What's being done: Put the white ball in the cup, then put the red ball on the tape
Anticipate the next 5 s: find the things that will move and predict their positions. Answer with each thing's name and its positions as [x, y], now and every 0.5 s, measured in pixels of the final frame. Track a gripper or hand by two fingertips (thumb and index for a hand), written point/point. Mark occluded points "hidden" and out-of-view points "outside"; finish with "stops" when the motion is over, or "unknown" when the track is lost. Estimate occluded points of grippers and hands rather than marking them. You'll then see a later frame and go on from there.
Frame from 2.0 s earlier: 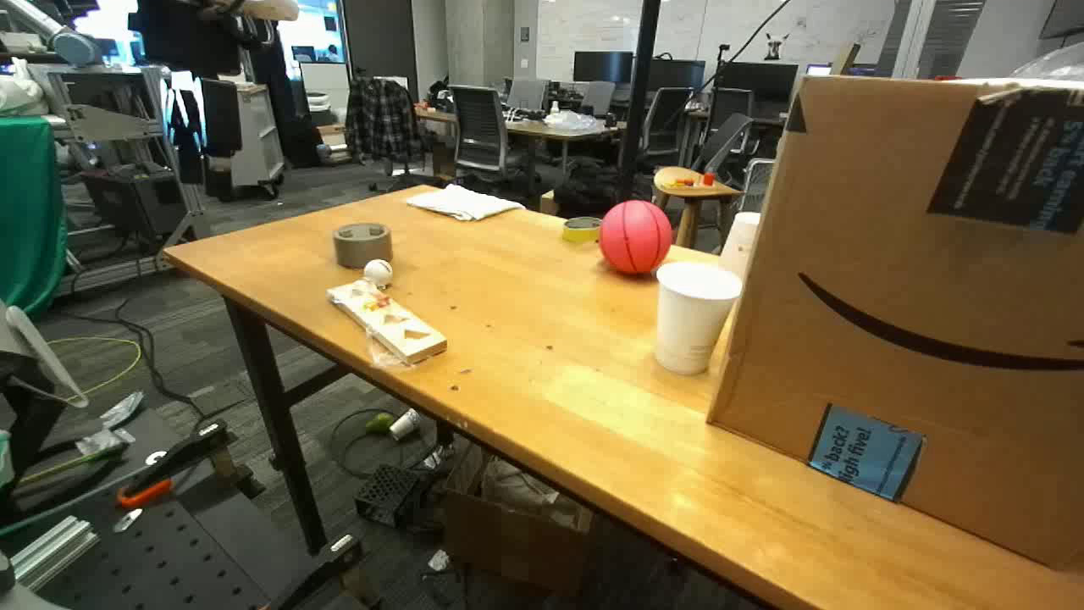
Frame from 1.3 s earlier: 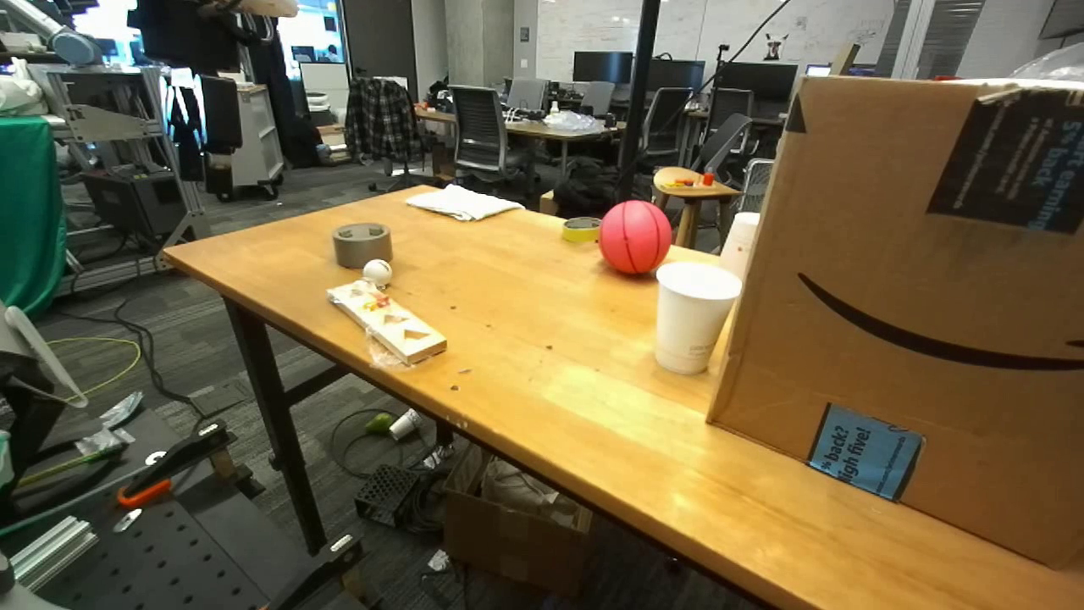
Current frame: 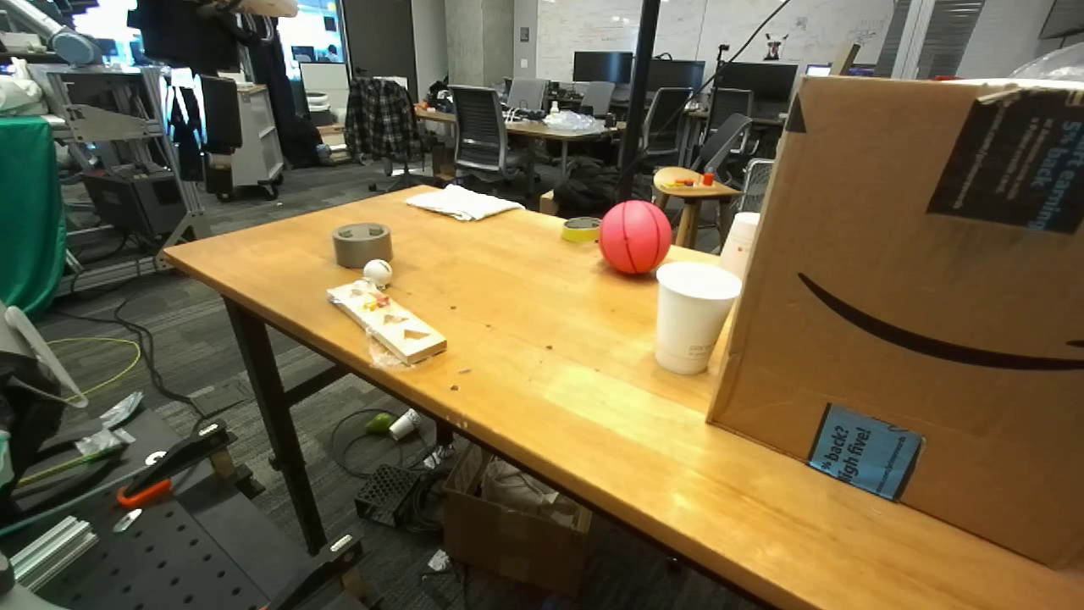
gripper: [218, 193]/[193, 182] [218, 194]/[193, 183] [237, 188]/[210, 176] [305, 177]/[268, 165] [385, 196]/[341, 186] [415, 223]/[368, 215] [404, 243]/[356, 236] [397, 258]/[349, 251] [398, 267]/[350, 260] [395, 280]/[359, 274] [391, 280]/[369, 276]

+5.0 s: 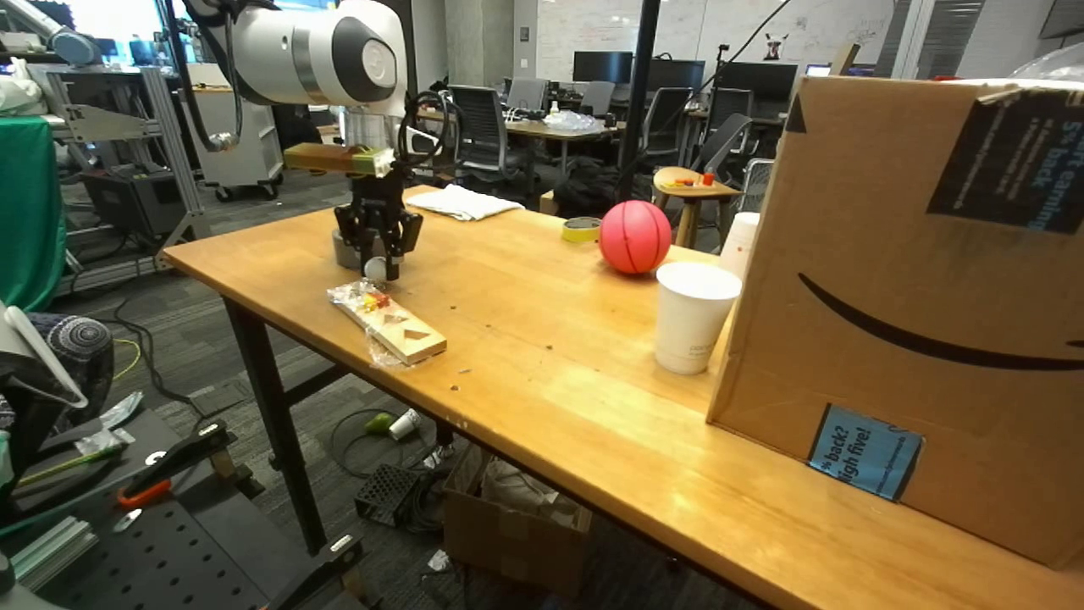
small white ball: [378, 269] [432, 247] [496, 217] [551, 207] [598, 208] [637, 218] [645, 206] [666, 200] [689, 210] hidden hidden
gripper: [391, 280]/[369, 276] [446, 255]/[424, 258] [511, 214]/[491, 226] [574, 207]/[556, 225] [610, 203]/[595, 223] [651, 217]/[638, 236] [656, 204]/[644, 220] [681, 200]/[668, 215] [705, 214]/[692, 228] [718, 218]/[699, 237] [694, 218]/[670, 238]

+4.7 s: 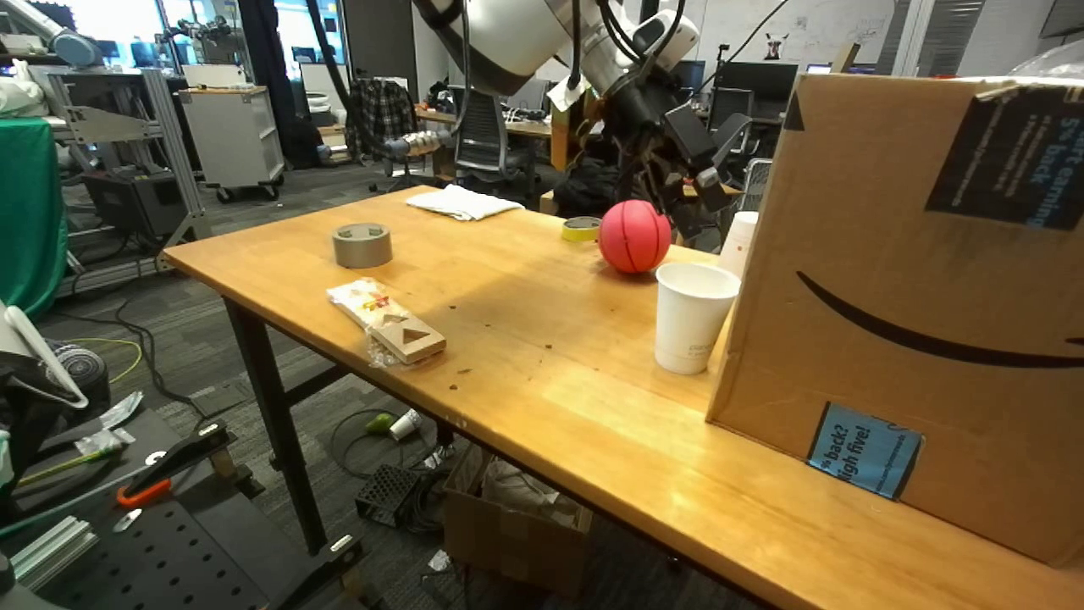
gripper: [719, 212]/[695, 237] [643, 219]/[623, 229] [541, 199]/[523, 201] [519, 190]/[501, 191] [558, 194]/[539, 194] [600, 196]/[581, 196] [606, 197]/[588, 196] [617, 208]/[600, 205] [621, 210]/[604, 207] stops

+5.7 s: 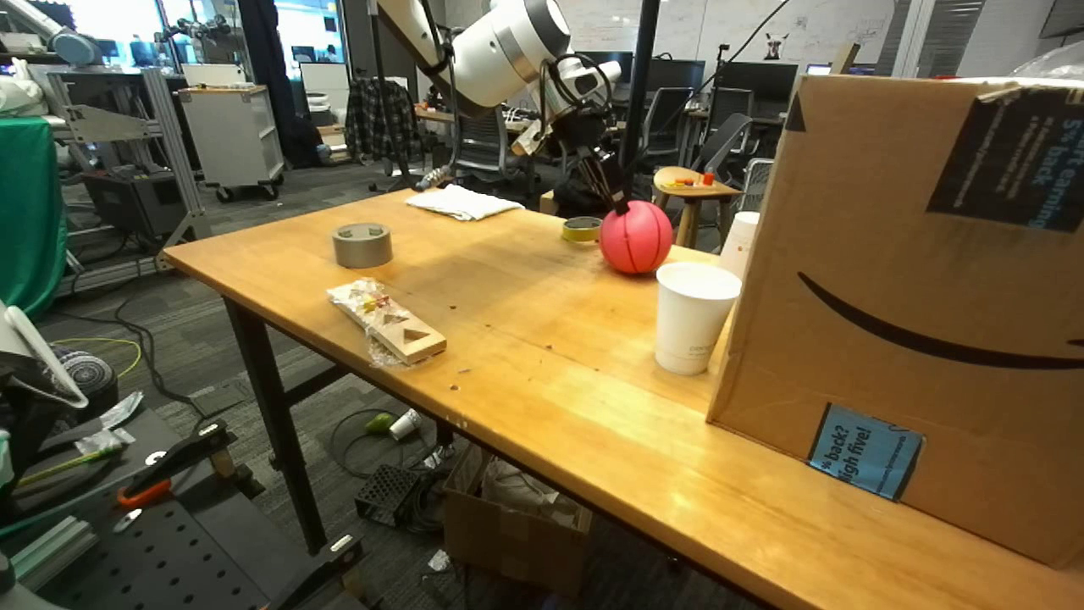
red toy basketball: [635, 237] [634, 236] [633, 235] [626, 232] [594, 223] [547, 207] [481, 178] [417, 158] [362, 158] [328, 154] [325, 159]
gripper: [624, 214]/[618, 212] [622, 211]/[621, 210] [621, 211]/[620, 211] [615, 202]/[614, 202] [594, 190]/[594, 189] [533, 178]/[532, 178] [466, 141]/[465, 141] [397, 121]/[397, 121] [336, 123]/[336, 123] [302, 116]/[302, 116] [299, 124]/[299, 124]

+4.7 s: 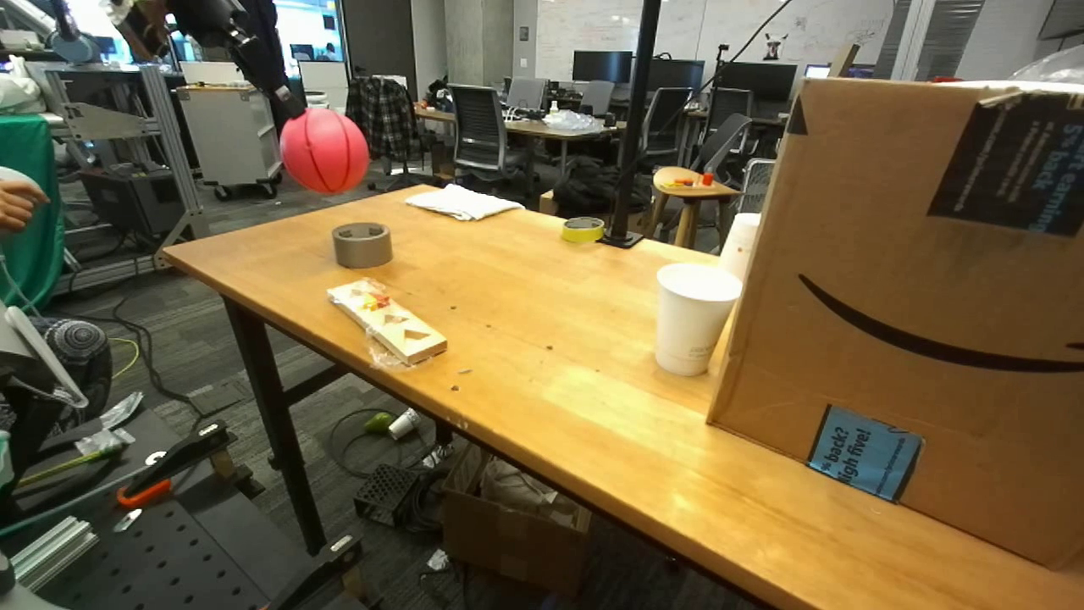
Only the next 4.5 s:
red toy basketball: [323, 151] [327, 163] [354, 173] [358, 181] [362, 190] [362, 195] [359, 198] stops
human hand: [22, 183]/[46, 200] [7, 198]/[25, 217] outside outside outside outside outside outside outside outside
gripper: [300, 115]/[299, 115] [306, 130]/[306, 131] [333, 139]/[333, 140] [341, 151]/[341, 151] [345, 157]/[345, 157] [345, 160]/[345, 161] [338, 164]/[338, 164] [334, 167]/[333, 170] [330, 158]/[329, 170] [329, 135]/[327, 149]

